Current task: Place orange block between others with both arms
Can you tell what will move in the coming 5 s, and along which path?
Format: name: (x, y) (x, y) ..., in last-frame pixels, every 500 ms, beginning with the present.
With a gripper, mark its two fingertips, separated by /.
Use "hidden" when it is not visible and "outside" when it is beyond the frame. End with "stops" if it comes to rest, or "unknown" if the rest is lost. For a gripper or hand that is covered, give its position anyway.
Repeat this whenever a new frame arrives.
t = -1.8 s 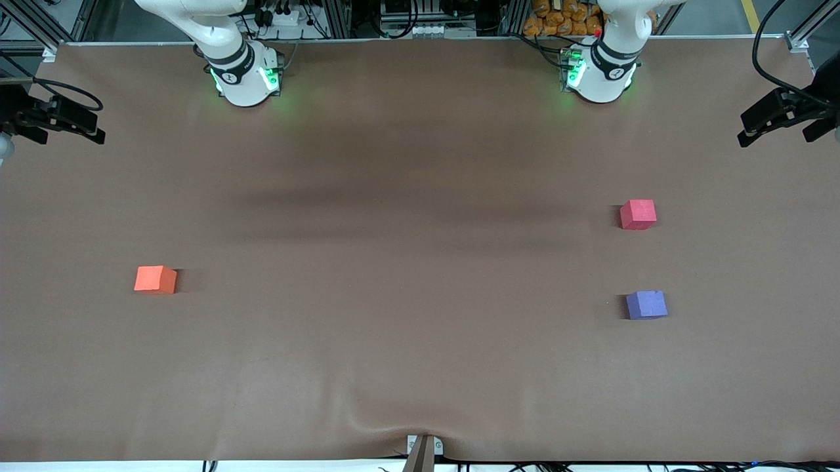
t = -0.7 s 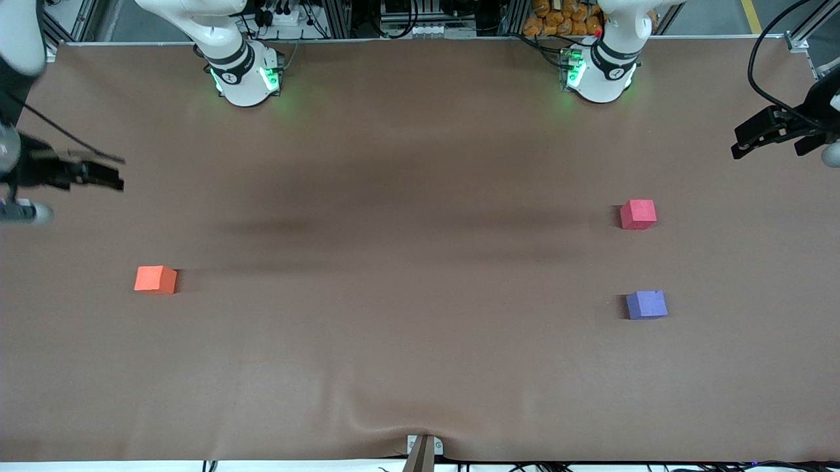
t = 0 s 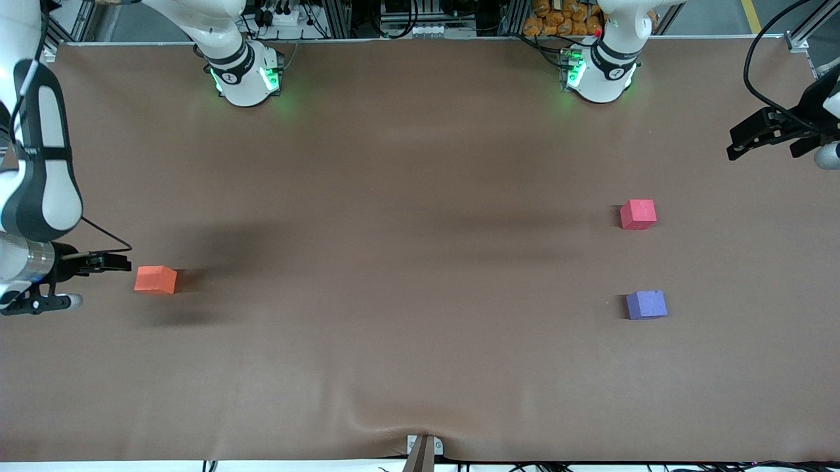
orange block: (155, 279) (155, 279) (155, 279) (155, 279) (156, 282) (157, 288) (211, 284) (305, 270) (368, 251) (412, 235) (414, 243)
robot's left gripper: (731, 156)/(789, 152) (731, 156)/(789, 152) (732, 156)/(790, 152) (731, 157)/(789, 153) (729, 162)/(786, 159) (729, 165)/(786, 161) (728, 167)/(784, 164) (728, 167)/(784, 164) (726, 168)/(783, 165) (722, 169)/(778, 167) (710, 179)/(766, 178)
robot's right gripper: (88, 270)/(127, 266) (111, 276)/(146, 271) (124, 276)/(158, 271) (135, 276)/(168, 271) (145, 280)/(167, 277) (137, 287)/(160, 281) (193, 297)/(215, 285) (302, 276)/(322, 263) (357, 254)/(378, 246) (403, 224)/(424, 222) (403, 237)/(423, 237)

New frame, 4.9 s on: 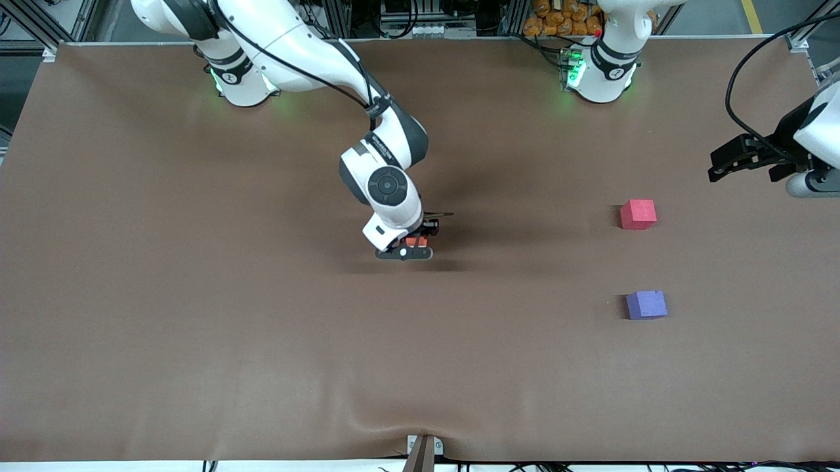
robot's left gripper: (712, 178)/(768, 176) (690, 189)/(744, 191) (635, 206)/(687, 208) (548, 239)/(595, 239) (476, 264)/(518, 258) (430, 263)/(471, 260) (402, 266)/(439, 268) (391, 255)/(428, 261) (390, 247)/(424, 258) (396, 238)/(429, 248) (394, 235)/(427, 243)
robot's right gripper: (403, 235)/(424, 235) (394, 240)/(426, 240) (381, 256)/(415, 259) (350, 285)/(387, 283) (322, 305)/(358, 295) (310, 319)/(347, 301) (282, 312)/(324, 297) (158, 276)/(209, 272) (106, 221)/(159, 222) (75, 181)/(124, 186) (82, 191)/(130, 196)

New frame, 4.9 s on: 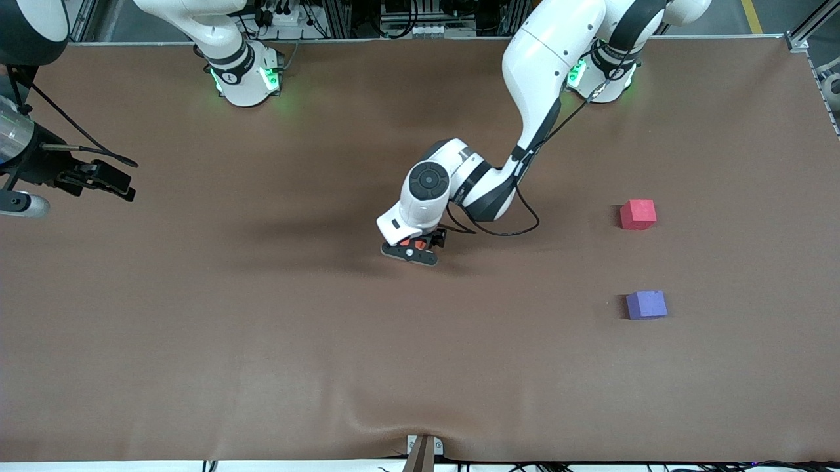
orange block: (413, 244) (417, 258) (421, 272) (516, 271) (626, 268) (656, 263) (651, 261) (644, 263) (637, 265) stops
robot's left gripper: (395, 236)/(428, 244) (396, 235)/(426, 241) (406, 250)/(426, 253) (510, 284)/(533, 282) (626, 262)/(648, 261) (643, 254)/(663, 255) (642, 250)/(661, 251) (635, 254)/(654, 253) (624, 257)/(643, 256) stops
robot's right gripper: (83, 191)/(131, 196) (62, 172)/(110, 179) (48, 182)/(97, 190) (48, 184)/(97, 191) (50, 184)/(98, 191) (49, 185)/(98, 191) (49, 185)/(98, 191) (50, 185)/(99, 191) (55, 185)/(105, 191) stops

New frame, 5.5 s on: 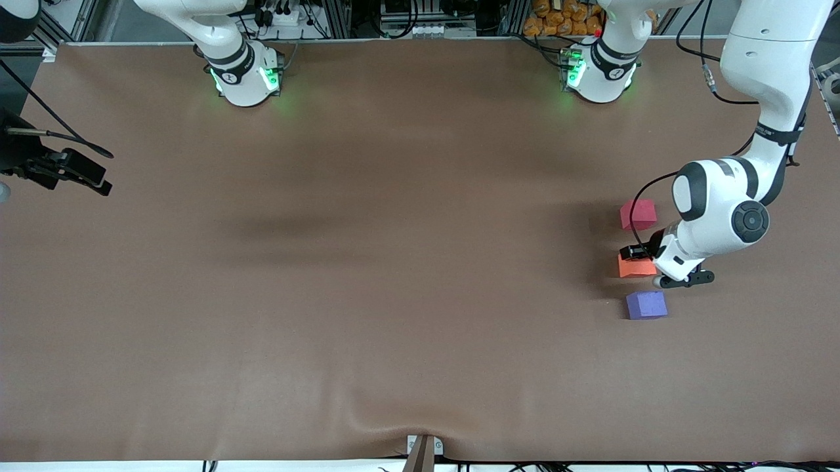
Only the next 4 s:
robot's left gripper: (625, 257)/(643, 254) (628, 257)/(646, 254) (631, 257)/(649, 254) (629, 257)/(651, 253) (638, 265)/(670, 259) (685, 259)/(725, 252) (716, 237)/(765, 233) (708, 191)/(763, 191) (712, 173)/(767, 172)

